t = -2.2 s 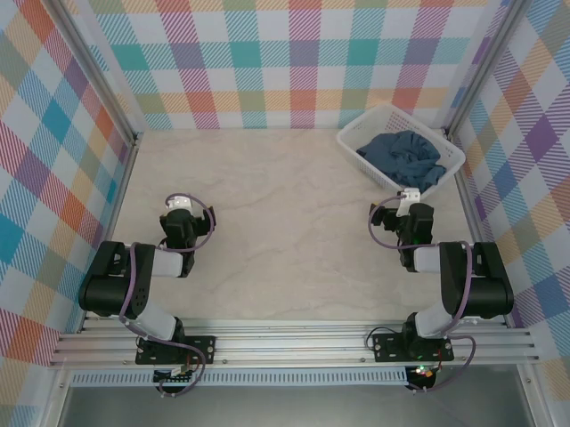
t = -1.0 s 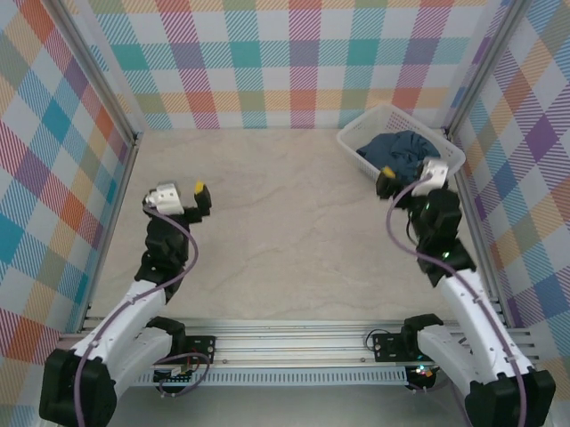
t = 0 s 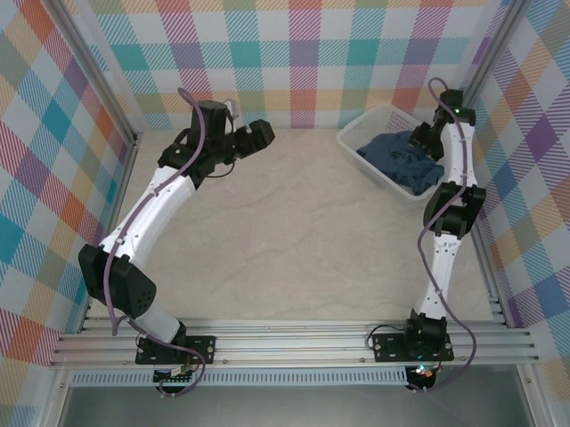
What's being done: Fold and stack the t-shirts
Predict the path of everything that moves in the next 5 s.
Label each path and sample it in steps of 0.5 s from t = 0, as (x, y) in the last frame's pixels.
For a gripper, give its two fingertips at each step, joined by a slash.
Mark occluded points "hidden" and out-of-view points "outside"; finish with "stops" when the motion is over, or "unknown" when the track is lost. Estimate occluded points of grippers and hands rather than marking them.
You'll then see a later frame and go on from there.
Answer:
blue t-shirt: (403, 159) (403, 160) (403, 159) (407, 127) (343, 133) (282, 196) (270, 216) (270, 216) (270, 216) (267, 215) (262, 205)
white plastic basket: (401, 152) (401, 152) (401, 152) (401, 152) (401, 152) (401, 152) (403, 151) (413, 149) (423, 149) stops
robot's left gripper: (245, 144)/(269, 133) (248, 148)/(270, 137) (246, 151)/(268, 140) (238, 155)/(261, 144) (196, 157)/(223, 143) (177, 179)/(205, 163) (217, 205)/(238, 195) (256, 209)/(278, 204) (263, 212)/(279, 207) (266, 199)/(266, 199) (219, 156)/(219, 156)
robot's right gripper: (412, 144)/(427, 153) (399, 165)/(406, 170) (409, 152)/(409, 152) (411, 39)/(411, 39) (294, 46)/(294, 46) (236, 170)/(242, 171) (323, 167)/(334, 173) (356, 165)/(364, 171) (336, 192)/(348, 198) (335, 213)/(344, 218) (343, 183)/(343, 183)

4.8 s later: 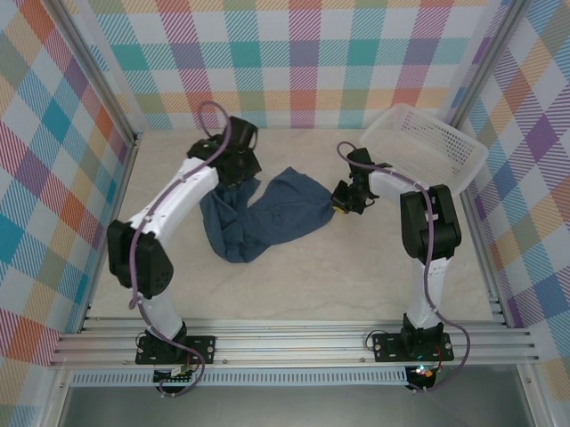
blue t-shirt: (263, 214) (260, 190) (262, 172) (259, 153) (240, 150) (258, 197) (250, 222) (247, 224) (263, 204) (267, 199) (267, 199)
robot's left gripper: (245, 172)/(245, 172) (181, 134)/(181, 134) (152, 108)/(152, 108) (102, 91)/(102, 91) (33, 39)/(33, 39) (181, 75)/(193, 67) (174, 156)/(198, 140) (194, 223)/(206, 212) (191, 193)/(204, 183) (188, 200)/(204, 187) (218, 313)/(232, 301)
robot's right gripper: (337, 207)/(337, 207) (367, 120)/(367, 120) (389, 93)/(389, 93) (422, 79)/(422, 79) (445, 69)/(445, 70) (350, 90)/(358, 97) (328, 165)/(340, 172) (313, 215)/(324, 221) (334, 179)/(345, 185) (331, 179)/(344, 186) (350, 220)/(362, 228)

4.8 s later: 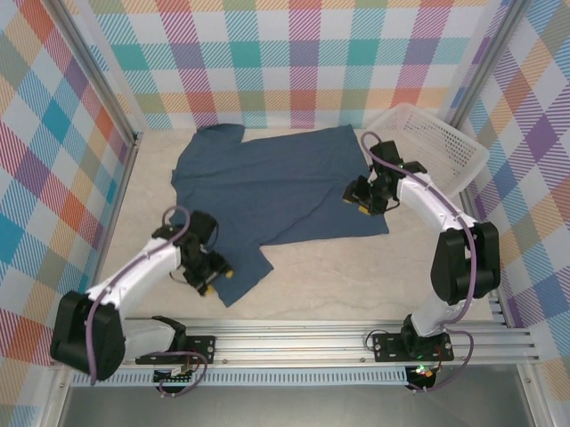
blue t-shirt: (267, 199) (266, 200) (265, 200) (257, 207) (253, 212) (253, 212) (253, 212) (256, 216) (259, 215) (260, 206) (259, 199)
robot's left gripper: (213, 288)/(227, 276) (221, 311)/(232, 301) (225, 297)/(225, 297) (186, 297)/(186, 297) (197, 292)/(197, 292) (201, 288)/(201, 288) (200, 287)/(200, 287) (204, 302)/(204, 302) (207, 263)/(207, 263) (202, 209)/(202, 209) (192, 193)/(192, 193)
robot's right gripper: (346, 200)/(359, 208) (353, 223)/(365, 231) (356, 224)/(369, 233) (368, 231)/(381, 240) (363, 250)/(377, 259) (363, 261)/(374, 268) (368, 264)/(368, 264) (376, 268)/(377, 268) (376, 261)/(377, 261) (371, 232)/(371, 232) (369, 216)/(369, 217)

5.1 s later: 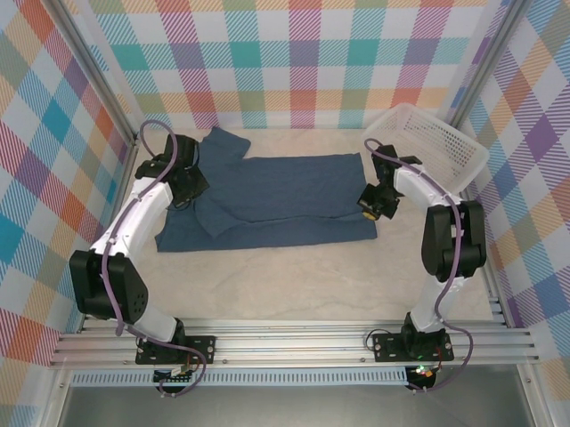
blue t-shirt: (259, 198) (259, 197) (259, 197) (259, 197) (260, 197) (272, 206) (281, 213) stops
robot's left gripper: (192, 191)/(192, 191) (190, 188)/(190, 188) (191, 190)/(191, 190) (179, 194)/(195, 184) (180, 231)/(180, 231) (198, 238)/(198, 237) (212, 249)/(220, 238) (235, 250)/(238, 242) (243, 227)/(243, 226) (261, 219)/(261, 219) (259, 218)/(259, 218)
robot's right gripper: (369, 215)/(369, 215) (368, 211)/(368, 211) (367, 208)/(367, 208) (361, 200)/(372, 206) (345, 222)/(349, 224) (361, 228)/(366, 231) (345, 217)/(357, 223) (332, 208)/(342, 214) stops

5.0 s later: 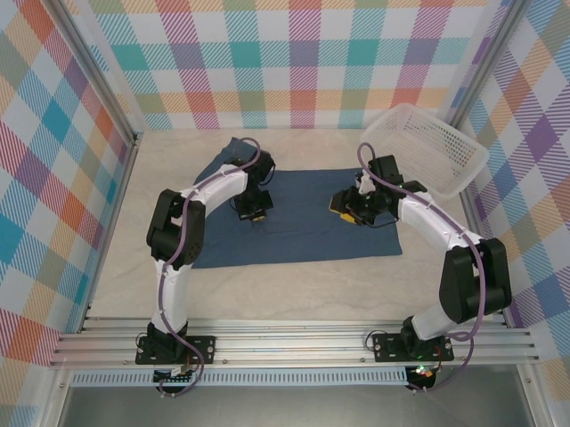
blue t-shirt: (281, 213) (281, 213) (281, 213) (273, 224) (266, 236) (262, 244) stops
robot's left gripper: (259, 218)/(259, 218) (262, 207)/(270, 204) (217, 223)/(225, 216) (205, 246)/(210, 240) (184, 270)/(189, 264) (181, 215)/(189, 203) (200, 176)/(208, 167) (207, 164)/(216, 153) (212, 154)/(224, 143) (217, 160)/(226, 153) (221, 161)/(221, 160)
robot's right gripper: (331, 208)/(341, 215) (330, 209)/(340, 216) (350, 221)/(359, 228) (360, 241)/(369, 247) (346, 278)/(357, 284) (358, 206)/(370, 213) (365, 196)/(376, 201) (369, 197)/(374, 200) (371, 198)/(371, 198) stops

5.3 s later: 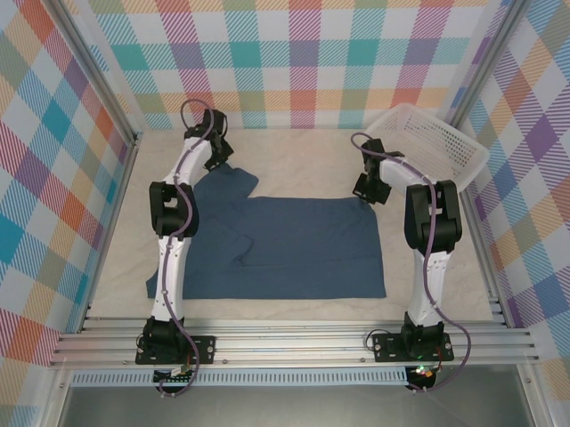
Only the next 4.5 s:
blue t-shirt: (262, 244) (263, 244) (267, 254) (268, 260) (266, 263) stops
robot's left gripper: (219, 160)/(219, 160) (204, 161)/(204, 161) (180, 209)/(180, 208) (169, 236)/(169, 236) (163, 248)/(164, 248) (164, 262)/(164, 262) (162, 270)/(162, 270) (167, 280)/(167, 280) (168, 281)/(168, 281) (162, 288)/(175, 273)
robot's right gripper: (367, 200)/(367, 200) (367, 194)/(368, 195) (377, 216)/(377, 216) (382, 228)/(382, 228) (385, 246)/(385, 246) (385, 250)/(385, 250) (386, 253)/(386, 253) (386, 249)/(394, 252) (376, 244)/(380, 247) (370, 244)/(374, 246)

